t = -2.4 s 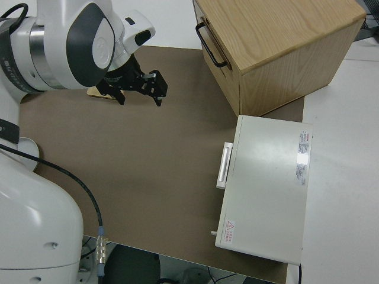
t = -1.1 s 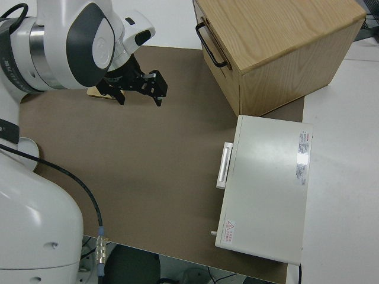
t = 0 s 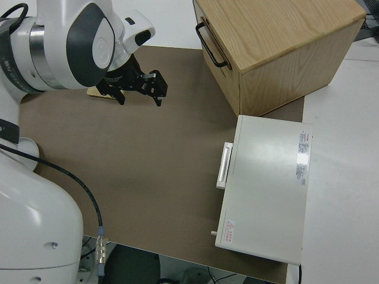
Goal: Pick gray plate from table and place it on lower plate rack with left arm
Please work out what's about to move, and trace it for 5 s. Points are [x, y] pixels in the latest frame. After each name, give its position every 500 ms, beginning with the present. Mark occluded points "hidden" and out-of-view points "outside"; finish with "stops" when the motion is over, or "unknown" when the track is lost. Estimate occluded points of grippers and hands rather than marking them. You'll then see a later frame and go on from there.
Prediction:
gray plate: [21, 156] [21, 156] [21, 156] [21, 156] [22, 156] [23, 156] [22, 153] [19, 147] [15, 140] hidden hidden

